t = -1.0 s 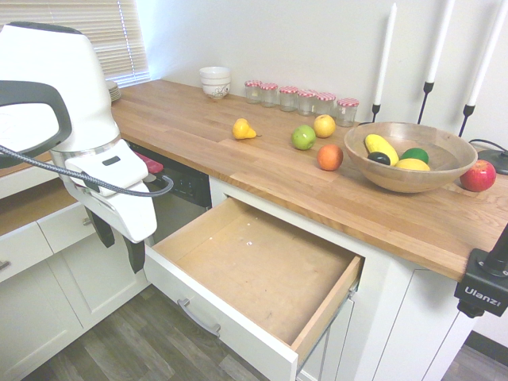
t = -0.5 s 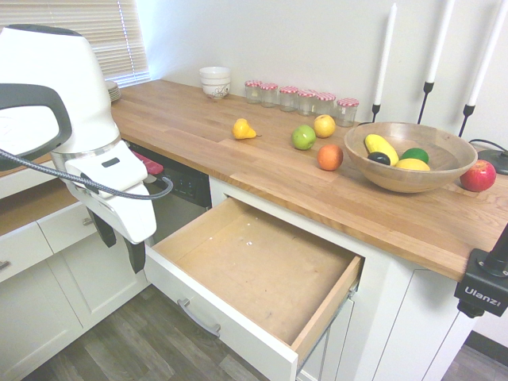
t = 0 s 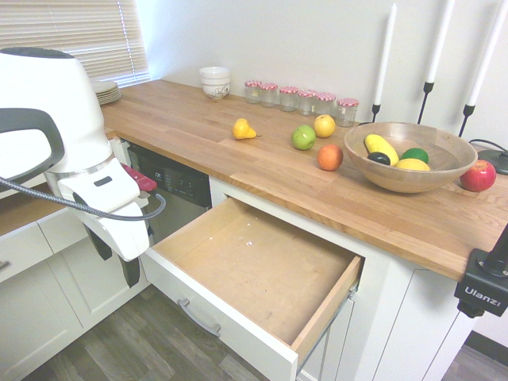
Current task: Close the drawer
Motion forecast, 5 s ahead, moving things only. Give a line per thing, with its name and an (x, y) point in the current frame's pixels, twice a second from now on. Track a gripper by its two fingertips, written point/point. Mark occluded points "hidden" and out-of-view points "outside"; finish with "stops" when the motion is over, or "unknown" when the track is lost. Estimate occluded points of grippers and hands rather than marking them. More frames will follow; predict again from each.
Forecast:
white-fronted wooden drawer: (251, 275) (251, 275) (251, 275) (251, 275) (251, 275) (251, 275) (251, 275) (254, 272) (259, 269) (264, 264) (274, 255)
gripper: (136, 282)/(112, 259) (154, 309)/(131, 283) (173, 338)/(150, 313) (192, 336)/(169, 313) (199, 343)/(177, 320) (199, 341)/(177, 319) (196, 337)/(181, 322) (191, 331)/(187, 327) (191, 327)/(191, 327) (205, 313)/(205, 313) (221, 297)/(221, 297)

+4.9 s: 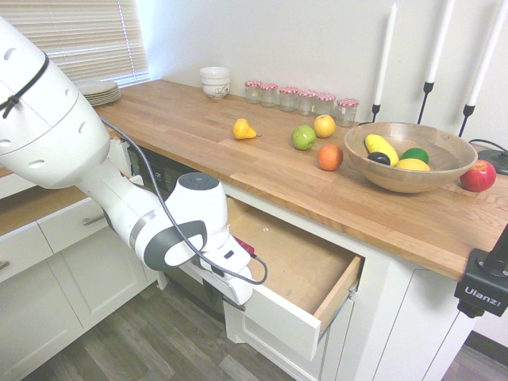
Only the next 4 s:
white-fronted wooden drawer: (272, 256) (282, 248) (290, 240) (296, 235) (298, 233) (301, 231) stops
gripper: (217, 301)/(217, 301) (236, 287)/(236, 287) (251, 279)/(251, 279) (258, 271)/(258, 271) (263, 261)/(263, 261) (263, 260)/(263, 260) (263, 260)/(263, 260) (264, 258)/(260, 255) (252, 265)/(242, 258)

